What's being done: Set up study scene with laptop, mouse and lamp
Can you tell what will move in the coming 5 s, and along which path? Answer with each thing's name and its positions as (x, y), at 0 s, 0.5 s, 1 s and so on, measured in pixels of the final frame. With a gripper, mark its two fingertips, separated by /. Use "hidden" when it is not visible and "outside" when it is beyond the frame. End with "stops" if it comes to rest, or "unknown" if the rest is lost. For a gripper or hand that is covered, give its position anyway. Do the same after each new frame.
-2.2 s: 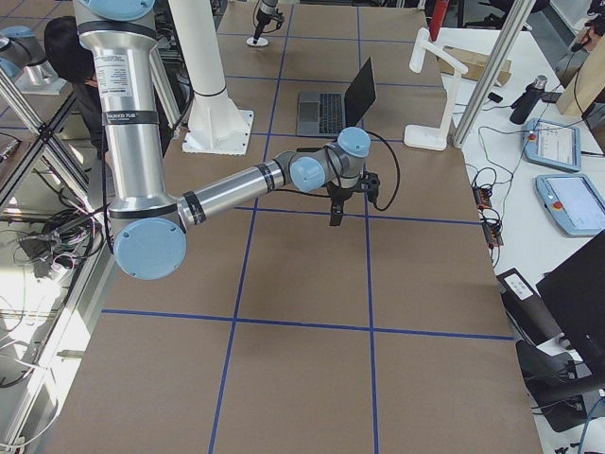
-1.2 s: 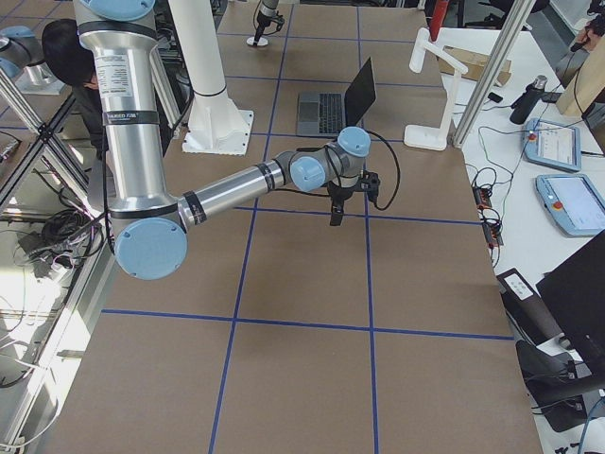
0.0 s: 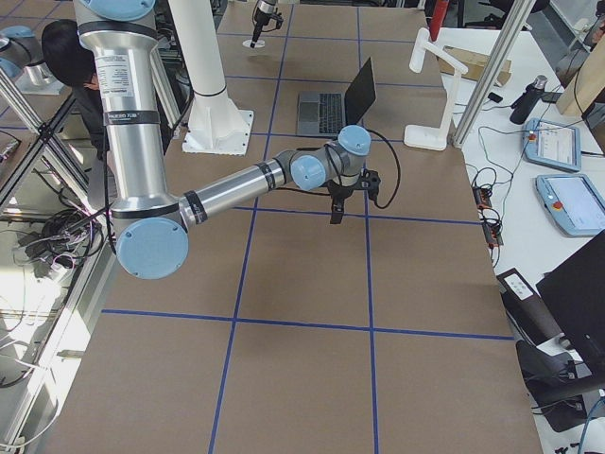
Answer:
white computer mouse: (254, 43) (272, 61) (290, 79) (307, 97) (313, 120) (318, 143) (318, 150) (318, 156) stops
robot's left gripper: (251, 43)/(250, 48) (261, 57)/(261, 61) (284, 75)/(287, 81) (303, 95)/(306, 102) (315, 123)/(319, 132) (314, 141)/(317, 151) (318, 150)/(318, 160) (314, 153)/(314, 163) (313, 153)/(314, 164) (313, 149)/(315, 165) (321, 134)/(323, 149)

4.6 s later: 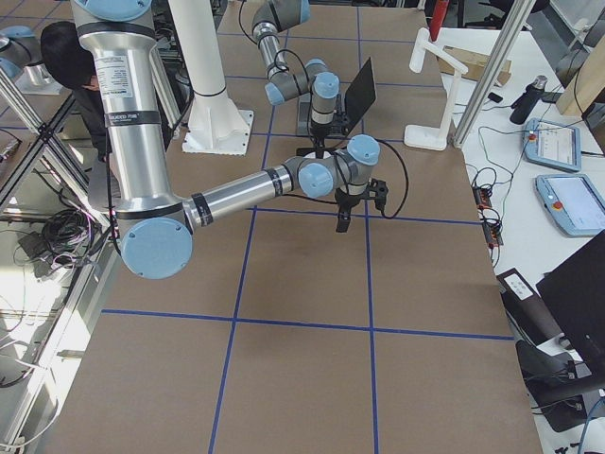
robot's left gripper: (315, 148)/(316, 163) (323, 127)/(325, 141) (321, 87)/(321, 99) (325, 50)/(322, 62) (334, 17)/(331, 27) outside/(332, 2) outside/(330, 3) outside stops
robot's right gripper: (340, 208)/(339, 231) (342, 209)/(342, 233) (340, 221)/(340, 247) (334, 246)/(332, 274) (335, 263)/(330, 294) (334, 278)/(329, 310) (321, 295)/(316, 327) (313, 305)/(308, 338) (316, 301)/(309, 334) (319, 272)/(312, 304) (319, 273)/(314, 305)

